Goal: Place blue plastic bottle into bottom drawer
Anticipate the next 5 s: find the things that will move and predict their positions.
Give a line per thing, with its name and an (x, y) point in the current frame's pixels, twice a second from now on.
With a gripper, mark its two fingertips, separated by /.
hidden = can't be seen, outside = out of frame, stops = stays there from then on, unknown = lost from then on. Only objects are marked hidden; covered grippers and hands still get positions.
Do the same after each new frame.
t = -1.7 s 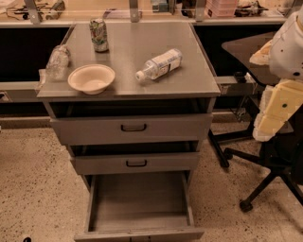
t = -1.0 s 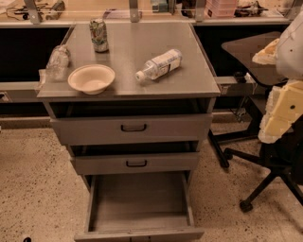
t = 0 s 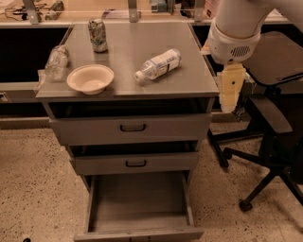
clear plastic bottle with blue-white label: (161, 65) (161, 65) (161, 65) (161, 65) (161, 65) (161, 65) (161, 65) (162, 67) (165, 67) (169, 69) (175, 76)
robot gripper with yellow fingers: (201, 53)/(227, 111) (194, 52)/(223, 110) (181, 49)/(212, 102) (165, 46)/(197, 90) (155, 44)/(188, 84) (148, 42)/(180, 81) (148, 51)/(171, 78) (151, 62)/(161, 78) (152, 63)/(161, 78) (157, 64)/(165, 79) (163, 68)/(169, 84)

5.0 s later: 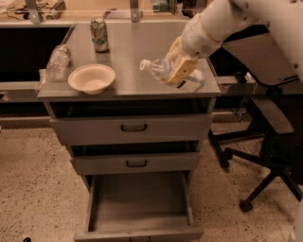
clear plastic bottle with blue-white label: (175, 76) (172, 89) (169, 102) (161, 105) (145, 135) (141, 163) (141, 182) (143, 196) (144, 205) (144, 204) (147, 202)
robot gripper with yellow fingers: (163, 68)/(169, 84) (163, 78)/(165, 95) (163, 88)/(161, 107) (155, 91)/(153, 111) (137, 123)/(138, 141) (131, 151)/(134, 168) (131, 172)/(134, 187) (134, 186)/(134, 200) (136, 196)/(135, 209) (135, 195)/(135, 209) (139, 194)/(139, 207)

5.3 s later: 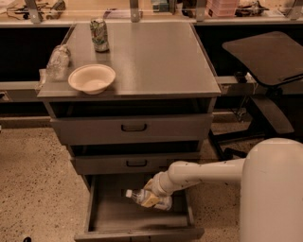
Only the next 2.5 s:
robot gripper with yellow fingers: (143, 193)/(143, 205) (145, 193)/(145, 205) (147, 192)/(148, 205) (147, 193)/(148, 206) (149, 197)/(151, 210) (148, 194)/(150, 207)

